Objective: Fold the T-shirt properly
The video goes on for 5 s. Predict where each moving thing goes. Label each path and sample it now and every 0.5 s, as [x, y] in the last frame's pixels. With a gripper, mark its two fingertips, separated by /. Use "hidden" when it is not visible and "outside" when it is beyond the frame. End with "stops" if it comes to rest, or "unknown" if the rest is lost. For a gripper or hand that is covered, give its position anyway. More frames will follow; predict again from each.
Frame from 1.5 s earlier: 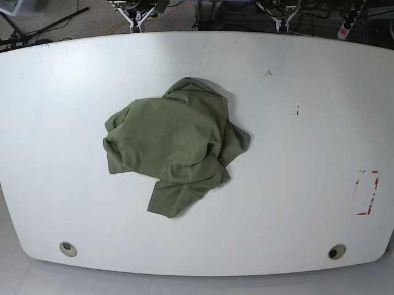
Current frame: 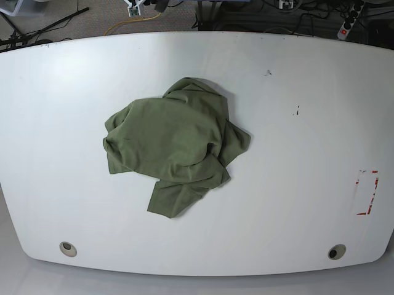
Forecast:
robot's left gripper: outside outside [325, 5]/[300, 6] [338, 25]/[312, 27] [341, 68]/[308, 68] [343, 86]/[310, 86] [347, 80]/[314, 79] [346, 80]/[314, 79] [346, 83]/[313, 83] [347, 92]/[314, 92] [348, 93]/[315, 94]
robot's right gripper: [153, 1]/[147, 1] outside [136, 0]/[130, 2] [128, 36]/[121, 37] [136, 69]/[129, 71] [150, 111]/[131, 116] [173, 150]/[155, 158] [184, 183]/[167, 190] [182, 212]/[165, 215] [152, 205]/[137, 203] [178, 195]/[162, 197]

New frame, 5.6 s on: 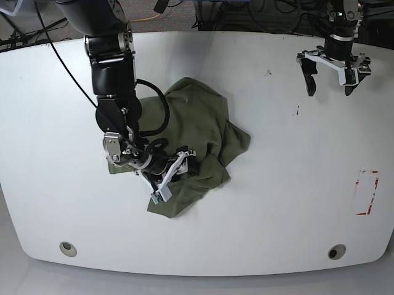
robot's left gripper: [347, 93]/[315, 93] [347, 93]/[315, 93] [348, 93]/[315, 93] [348, 95]/[315, 96] [348, 95]/[315, 95] [348, 95]/[315, 95] [348, 95]/[315, 95] [340, 106]/[307, 106] [313, 137]/[279, 134] [276, 141]/[246, 137] [251, 154]/[230, 149]
robot's right gripper: [195, 174]/[179, 178] [185, 168]/[184, 168] [189, 128]/[188, 128] [198, 121]/[179, 130] [210, 166]/[187, 179] [227, 166]/[207, 179] [224, 163]/[207, 175] [207, 166]/[203, 169] [206, 169]/[205, 170] [176, 177]/[174, 178] [166, 176]/[164, 177]

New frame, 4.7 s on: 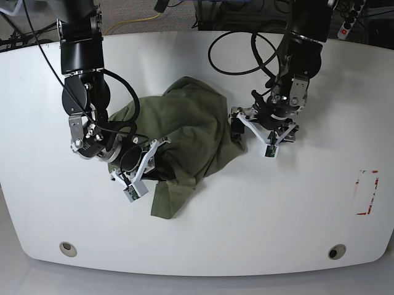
olive green T-shirt: [177, 140] [181, 141] [185, 143] [192, 154] [209, 191] [215, 236] [205, 223] [200, 186] [202, 160] [207, 137] [210, 128]
robot's left gripper: [266, 150]/[237, 145] [245, 155]/[237, 153] [254, 150]/[253, 150] [294, 161]/[293, 161] [325, 203]/[324, 203] [347, 259]/[345, 259] [334, 246]/[332, 246] [302, 159]/[301, 159] [304, 114]/[303, 113] [319, 87]/[318, 86] [322, 83]/[321, 82]
robot's right gripper: [170, 177]/[168, 177] [163, 176]/[161, 176] [130, 186]/[129, 186] [111, 223]/[109, 223] [108, 266]/[107, 267] outside [81, 284]/[80, 284] [84, 197]/[83, 197] [91, 137]/[89, 137] [98, 106]/[96, 106] [108, 83]/[102, 83]

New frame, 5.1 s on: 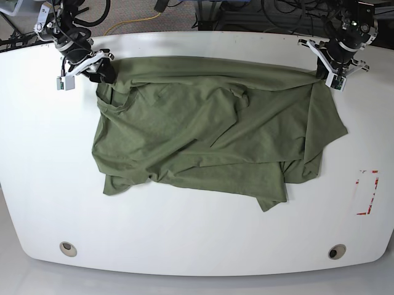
olive green T-shirt: [211, 127] [211, 123] [211, 123] [211, 123] [211, 123] [211, 123] [212, 122] [217, 117] [223, 113] [230, 105] [231, 103]
robot's left gripper: [322, 83]/[321, 83] [328, 94]/[315, 90] [352, 127]/[339, 124] [352, 128]/[339, 125] [363, 165]/[348, 164] [352, 180]/[332, 183] [331, 177]/[312, 180] [313, 173]/[308, 174] [331, 149]/[329, 149] [359, 132]/[357, 132] [372, 130]/[351, 132]
robot's right gripper: [111, 82]/[100, 81] [102, 93]/[88, 90] [102, 121]/[88, 115] [104, 130]/[92, 122] [117, 137]/[109, 131] [112, 134]/[112, 134] stops

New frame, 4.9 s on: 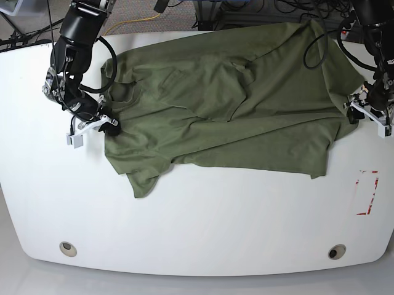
robot's left gripper: [372, 125]/[355, 128] [366, 141]/[346, 143] [358, 141]/[338, 133] [353, 134]/[334, 125] [347, 131]/[345, 130] [371, 138]/[363, 136] [371, 126]/[353, 127] [363, 126]/[347, 127] [361, 130]/[345, 131] [347, 136]/[331, 136] [339, 133]/[336, 133]
robot's right gripper: [115, 134]/[114, 134] [120, 134]/[120, 133] [120, 134]/[120, 133] [121, 133]/[120, 133] stops

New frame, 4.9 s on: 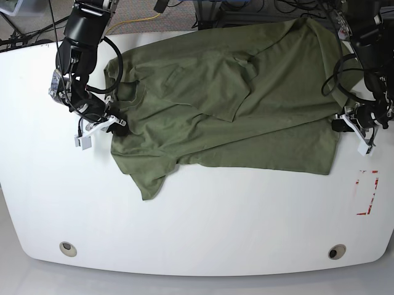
olive green T-shirt: [233, 101] [233, 103] [236, 127] [223, 199] [215, 249] [209, 229] [185, 183] [185, 183] [185, 183] [184, 182] [192, 174]
robot's left gripper: [338, 133]/[336, 133] [352, 138]/[350, 138] [348, 178]/[346, 178] [371, 242]/[369, 242] outside [391, 255]/[388, 255] [369, 166]/[366, 166] [340, 184]/[319, 178] [307, 195]/[288, 191] [291, 181]/[274, 180] [288, 158]/[286, 158]
robot's right gripper: [123, 134]/[123, 134] [113, 146]/[112, 146] [97, 184]/[97, 184] [84, 247]/[83, 247] outside [64, 267]/[64, 267] [86, 183]/[86, 183] [97, 170]/[97, 170] [101, 170]/[100, 170] stops

